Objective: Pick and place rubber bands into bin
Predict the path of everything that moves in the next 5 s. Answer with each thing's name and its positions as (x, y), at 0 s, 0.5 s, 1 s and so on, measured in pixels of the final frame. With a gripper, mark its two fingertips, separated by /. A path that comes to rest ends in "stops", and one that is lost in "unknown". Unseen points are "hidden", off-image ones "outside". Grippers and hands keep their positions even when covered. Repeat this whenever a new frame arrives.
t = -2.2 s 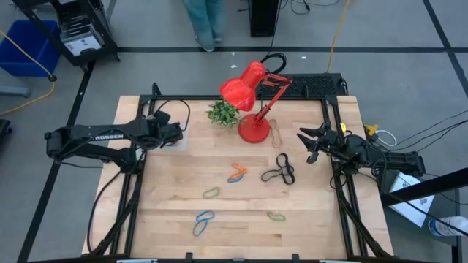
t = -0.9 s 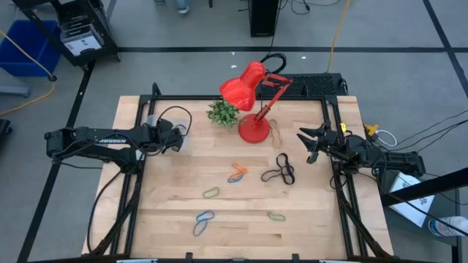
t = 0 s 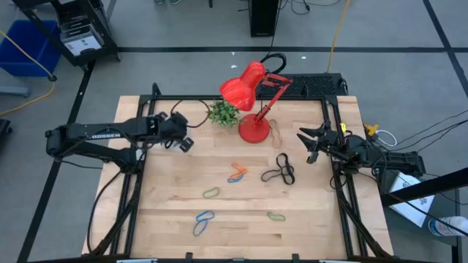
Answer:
robot's left gripper: (185, 129)/(187, 131) (201, 149)/(201, 152) (201, 168)/(201, 171) (206, 180)/(205, 183) (212, 189)/(211, 194) (213, 183)/(213, 191) (212, 183)/(212, 190) (210, 184)/(211, 190) (209, 189)/(209, 195) stops

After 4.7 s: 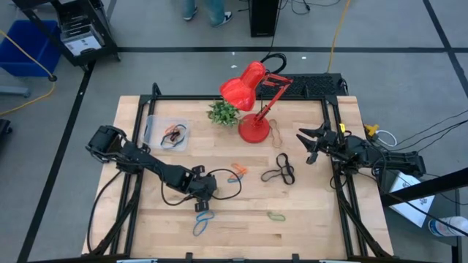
green rubber band: (211, 193) (212, 193) (212, 190) (207, 174) (194, 149) hidden hidden hidden hidden hidden hidden
robot's left gripper: (208, 189)/(209, 194) (209, 191)/(209, 192) (209, 188)/(209, 188) (208, 170)/(208, 170) (196, 144)/(196, 144) (171, 123)/(171, 123) (169, 130)/(169, 130) (169, 135)/(169, 135) (169, 136)/(169, 136) (168, 134)/(170, 136) (170, 132)/(173, 136)

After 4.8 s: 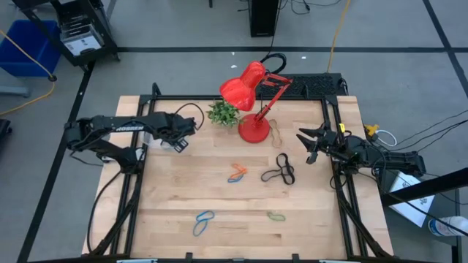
blue rubber band: (205, 216) (205, 216) (205, 216) (205, 216) (205, 216) (205, 216) (205, 216) (205, 216) (205, 213) (205, 194) (205, 160)
robot's left gripper: (167, 133)/(171, 136) (181, 135)/(184, 140) (194, 154)/(195, 159) (199, 174)/(198, 180) (209, 197)/(206, 203) (212, 206)/(209, 211) (212, 210)/(209, 215) (212, 210)/(210, 215) (212, 212)/(212, 212) (214, 187)/(214, 187) (206, 150)/(206, 150)

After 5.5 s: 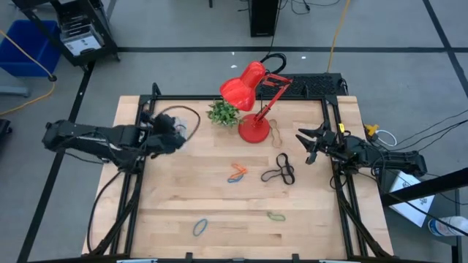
blue rubber band: (179, 124) hidden hidden hidden hidden hidden hidden (174, 137) stops
robot's left gripper: (175, 118)/(175, 118) (160, 119)/(160, 119) (164, 127)/(165, 127) (166, 128)/(166, 128) (164, 129)/(169, 131) (177, 127)/(183, 134) (215, 158)/(215, 168) (215, 193)/(213, 204) (212, 212)/(208, 223) (208, 211)/(204, 221) (207, 217)/(205, 223)

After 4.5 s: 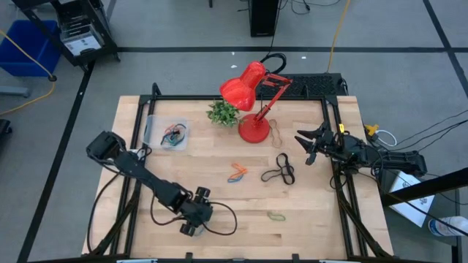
blue rubber band: (200, 227) (200, 227) (200, 227) (207, 224) (218, 211) (218, 182) (193, 142) (178, 126) (176, 129) stops
robot's left gripper: (208, 211)/(204, 221) (207, 217)/(205, 223) (205, 223)/(204, 225) (211, 221)/(211, 221) (224, 207)/(224, 207) (226, 184)/(226, 184) (187, 131)/(187, 131) (162, 118)/(162, 118) (159, 129)/(159, 129) (160, 132)/(161, 132) (162, 131)/(164, 132)

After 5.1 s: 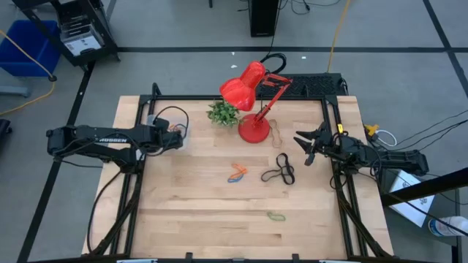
robot's left gripper: (161, 131)/(164, 132) (173, 124)/(181, 129) (209, 147)/(211, 157) (196, 151)/(196, 162) (183, 145)/(184, 156) stops
robot's right gripper: (294, 138)/(296, 133) (294, 138)/(296, 133) (294, 138)/(296, 134) (293, 138)/(295, 133) (273, 139)/(275, 134) (251, 161)/(251, 155) (239, 169)/(238, 164) (239, 172)/(238, 167) (239, 174)/(238, 169) (238, 176)/(237, 171) (238, 171)/(237, 171)

